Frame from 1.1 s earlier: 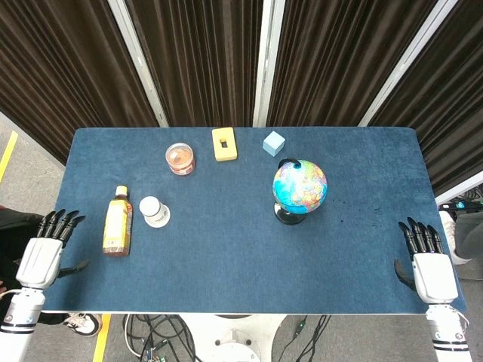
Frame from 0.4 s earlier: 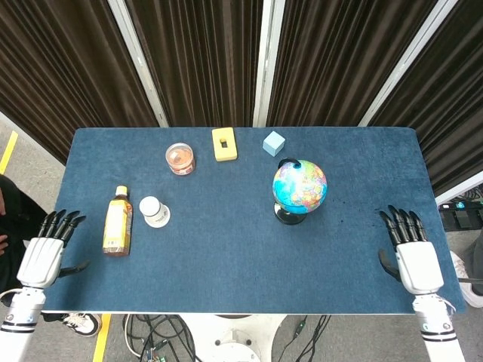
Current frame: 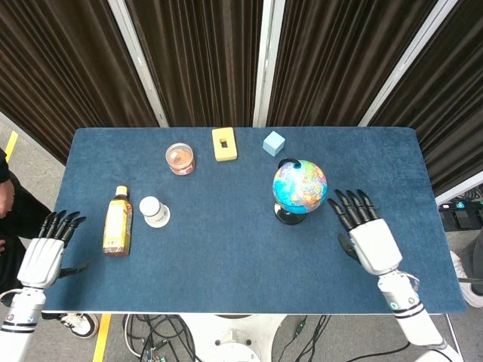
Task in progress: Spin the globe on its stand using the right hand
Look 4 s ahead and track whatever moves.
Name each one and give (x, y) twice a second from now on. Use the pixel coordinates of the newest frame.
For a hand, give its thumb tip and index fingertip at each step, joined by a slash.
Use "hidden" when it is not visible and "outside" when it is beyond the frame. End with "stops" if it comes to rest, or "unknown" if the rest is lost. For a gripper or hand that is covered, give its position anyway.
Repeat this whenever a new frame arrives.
right robot hand: (340, 234)/(328, 198) (319, 232)/(303, 198) (332, 225)/(320, 187) (342, 221)/(333, 184) (328, 229)/(316, 195) (333, 227)/(322, 194) (340, 225)/(331, 189) (323, 236)/(310, 203) (320, 238)/(305, 205)

